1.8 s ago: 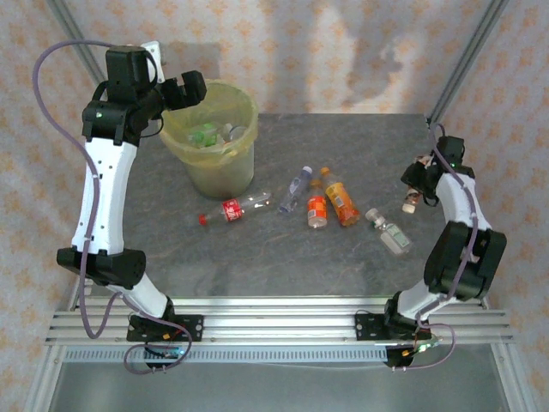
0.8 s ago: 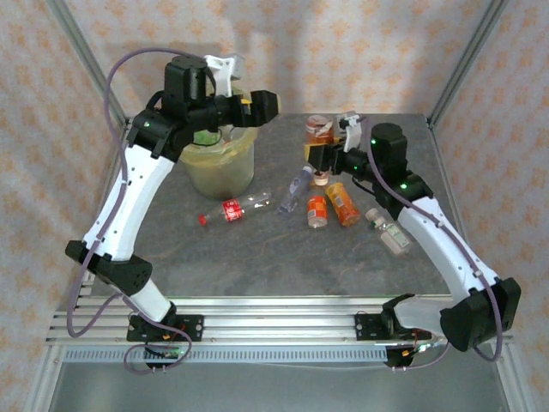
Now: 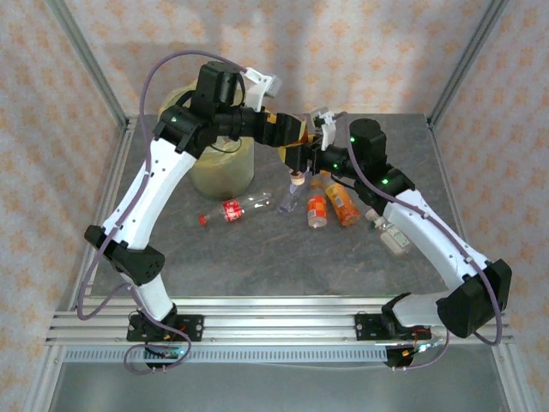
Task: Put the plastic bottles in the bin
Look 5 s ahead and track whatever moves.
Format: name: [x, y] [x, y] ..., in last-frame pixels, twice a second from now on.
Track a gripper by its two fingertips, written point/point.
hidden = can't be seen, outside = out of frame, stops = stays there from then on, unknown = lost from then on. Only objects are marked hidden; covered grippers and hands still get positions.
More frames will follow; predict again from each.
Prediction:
brown-labelled bottle with white cap: [297, 148] [281, 131] [264, 115] [245, 106] [222, 111] [205, 117] [212, 128] [215, 133] stops
robot's left gripper: [280, 121]/[302, 128] [291, 127]/[298, 130] [287, 116]/[294, 119] [213, 78]/[225, 79] [191, 71]/[203, 73] [200, 93]/[211, 96] [197, 100]/[218, 107] [189, 94]/[222, 103] [179, 95]/[216, 100] [182, 115]/[218, 113] [181, 119]/[216, 116]
robot's right gripper: [281, 149]/[290, 143] [280, 146]/[288, 140] [275, 155]/[295, 144] [306, 155]/[335, 150] [354, 159]/[390, 168] [407, 179]/[440, 199] [411, 202]/[441, 223] [412, 210]/[440, 231] [405, 214]/[431, 236] [395, 216]/[417, 238] [383, 222]/[403, 244]

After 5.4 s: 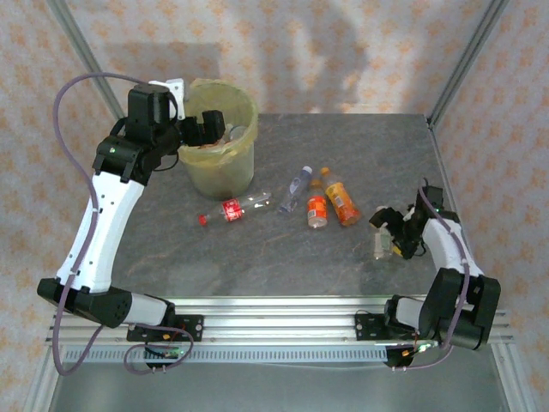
clear square bottle with white cap: [383, 235] [381, 234] [379, 234] [378, 233] [382, 220] [367, 186] [319, 170] [296, 167] [287, 168] [287, 168] [278, 166]
robot's left gripper: [182, 122]/[217, 119] [181, 125]/[216, 120] [173, 129]/[209, 122] [166, 133]/[201, 123] [164, 139]/[199, 128] [183, 139]/[214, 128] [213, 136]/[241, 129] [238, 138]/[263, 134] [271, 137]/[292, 138] [286, 138]/[293, 138] [285, 138]/[293, 139]
robot's right gripper: [374, 225]/[393, 246] [369, 234]/[390, 254] [365, 243]/[388, 259] [370, 245]/[385, 253] [377, 234]/[392, 243] [357, 206]/[373, 213] [309, 190]/[325, 191] [288, 189]/[303, 187] [278, 192]/[291, 188] [277, 191]/[290, 187] [274, 192]/[299, 184]

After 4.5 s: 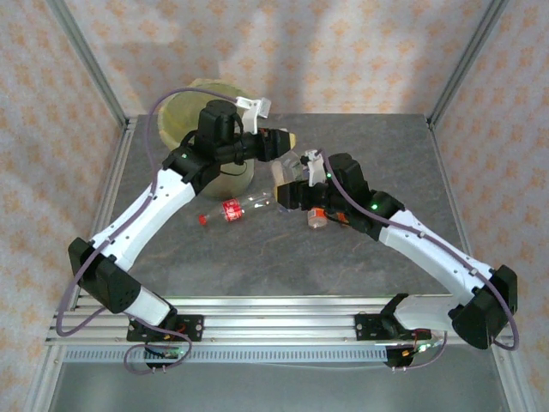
clear square bottle with white cap: [287, 168] [278, 166] [268, 164] [251, 153] [213, 110] [195, 93] [188, 105] hidden hidden [195, 124] [195, 124]
robot's left gripper: [286, 138]/[293, 138] [285, 138]/[293, 139] [270, 135]/[280, 137] [246, 124]/[258, 125] [196, 76]/[209, 74] [186, 56]/[200, 56] [182, 72]/[195, 75] [199, 93]/[210, 100] [202, 89]/[228, 108] [190, 81]/[225, 93] [166, 131]/[203, 127]
robot's right gripper: [277, 191]/[290, 187] [273, 192]/[298, 185] [283, 191]/[309, 184] [309, 186]/[339, 183] [344, 182]/[375, 191] [349, 186]/[380, 196] [342, 188]/[374, 197] [340, 185]/[372, 194] stops

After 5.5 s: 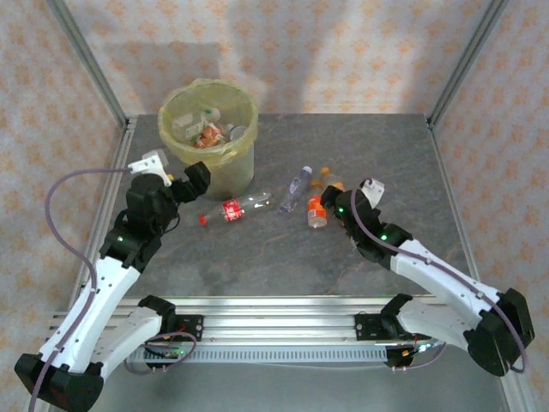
small clear bottle with orange label: [317, 205] [317, 205] [317, 205] [317, 205] [315, 206] [312, 205] [302, 197] [285, 188] [270, 181] [264, 170] [258, 159]
robot's left gripper: [171, 175]/[201, 163] [180, 212]/[204, 199] [184, 217]/[206, 201] [184, 217]/[207, 201] [183, 216]/[206, 200] [182, 215]/[205, 199] [188, 204]/[211, 188] [219, 179]/[241, 168] [245, 161]/[266, 153] [256, 160]/[267, 157] [252, 151]/[261, 149]
robot's right gripper: [333, 190]/[361, 204] [312, 199]/[339, 209] [311, 206]/[335, 213] [306, 207]/[329, 212] [306, 213]/[327, 216] [307, 214]/[324, 216] [298, 207]/[315, 206] [277, 203]/[291, 199] [262, 202]/[275, 196] [259, 201]/[271, 195] [257, 201]/[280, 189]

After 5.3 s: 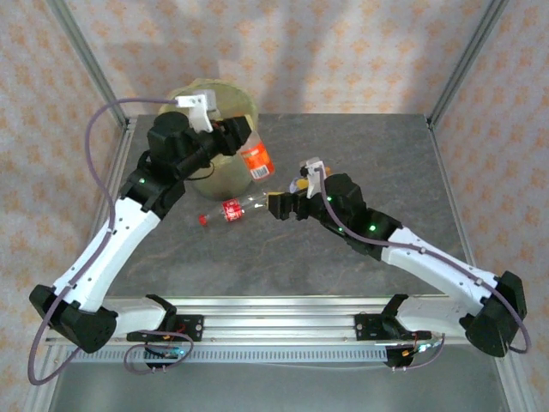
small clear bottle with orange label: [254, 153] [238, 139] [222, 125] [214, 121] [216, 133] stops
large orange juice bottle: [341, 198] [341, 198] [341, 198] [341, 198] [341, 198] [341, 198] [341, 198] [341, 198] [340, 199] [335, 202] [326, 189]
robot's left gripper: [238, 119]/[248, 118] [195, 66]/[209, 64] [199, 74]/[213, 73] [206, 94]/[220, 94] [208, 105]/[232, 107] [203, 104]/[235, 106] [178, 113]/[213, 110] [164, 135]/[198, 124] [162, 136]/[194, 121] [165, 137]/[196, 122] [167, 138]/[198, 123]
robot's right gripper: [270, 195]/[297, 183] [293, 182]/[325, 177] [330, 173]/[362, 181] [359, 180]/[388, 196] [351, 191]/[378, 206] [346, 196]/[374, 207] [335, 196]/[362, 203] [332, 202]/[357, 206] [331, 207]/[352, 210] [327, 211]/[341, 212] [319, 199]/[333, 198]

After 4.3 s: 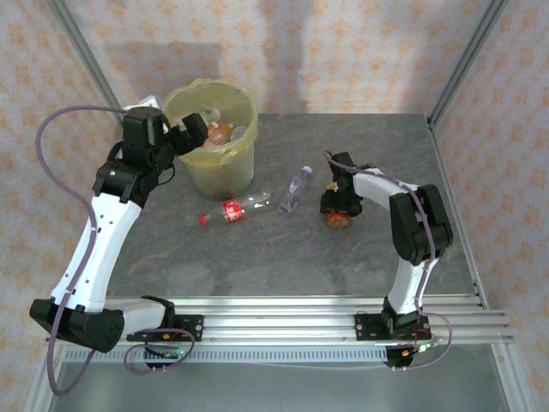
large orange juice bottle: [337, 200] [332, 204] [314, 173] [293, 174] [285, 175] [281, 175] [269, 164] [241, 137] [214, 110] [197, 109] [194, 122]
robot's left gripper: [165, 137]/[196, 122] [165, 137]/[196, 122] [180, 136]/[208, 122] [246, 131]/[273, 132] [270, 135]/[286, 137] [275, 132]/[282, 133] [279, 128]/[286, 128] [267, 112]/[276, 112] [195, 52]/[207, 52] [180, 49]/[192, 51] [197, 69]/[207, 73]
robot's right gripper: [327, 211]/[344, 213] [324, 210]/[338, 210] [305, 190]/[318, 187] [281, 194]/[292, 188] [273, 194]/[283, 188] [271, 194]/[281, 188] [270, 196]/[279, 190] [270, 195]/[295, 181] [284, 187]/[313, 174] [290, 184]/[320, 173] [293, 181]/[324, 172]

